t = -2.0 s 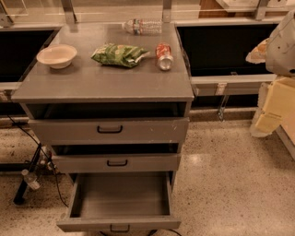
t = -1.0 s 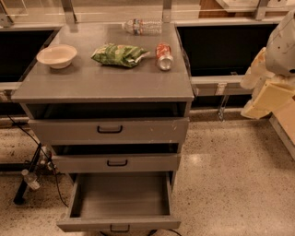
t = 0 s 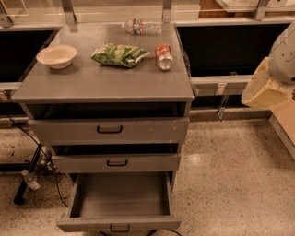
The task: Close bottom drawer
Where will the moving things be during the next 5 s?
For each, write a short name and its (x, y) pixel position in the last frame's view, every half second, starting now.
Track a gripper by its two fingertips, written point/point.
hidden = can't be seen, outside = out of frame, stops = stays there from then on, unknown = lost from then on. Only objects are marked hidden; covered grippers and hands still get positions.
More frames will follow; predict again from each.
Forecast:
robot gripper with yellow fingers: (243, 102)/(243, 98) (221, 151)/(219, 146) (213, 169)/(211, 165) (206, 179)/(204, 175) (195, 188)/(193, 184) (195, 191)/(193, 188) (191, 212)/(190, 210) (188, 218)/(186, 216) (187, 224)/(185, 221) (183, 228)/(181, 225) (180, 233)/(178, 230)

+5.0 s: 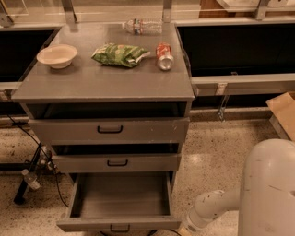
gray drawer with black handle: (119, 202) (119, 202) (119, 202) (119, 202) (119, 202) (119, 202) (119, 202) (120, 200) (120, 197) (120, 194) (120, 194)
robot gripper with yellow fingers: (180, 233)/(178, 230) (179, 234)/(178, 231) (178, 234)/(177, 234) (178, 234)/(177, 234) (177, 234)/(175, 234) (175, 234)/(173, 234) (173, 234)/(172, 234) (170, 234)/(168, 234) (165, 234)/(164, 232) (165, 230)/(163, 228) (164, 230)/(163, 227)

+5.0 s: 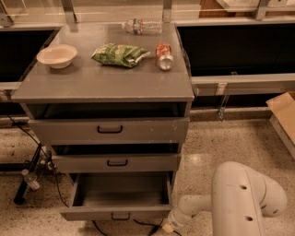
gray drawer with black handle: (120, 194) (120, 191) (120, 186) (120, 184) (120, 183) (120, 182) (121, 180) (121, 180) (121, 178) stops
robot gripper with yellow fingers: (164, 230)/(163, 227) (163, 224)/(161, 221) (159, 217)/(158, 215) (158, 214)/(157, 212) (157, 211)/(156, 209) (156, 209)/(155, 206) (156, 206)/(154, 204) (155, 205)/(154, 203) (152, 201)/(151, 199) (150, 198)/(149, 196) (150, 198)/(148, 195)

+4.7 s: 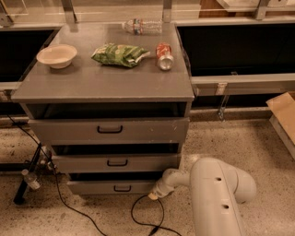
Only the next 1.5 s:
robot gripper with yellow fingers: (150, 198)/(148, 195) (150, 198)/(148, 195) (149, 198)/(148, 195) (146, 206)/(148, 188)

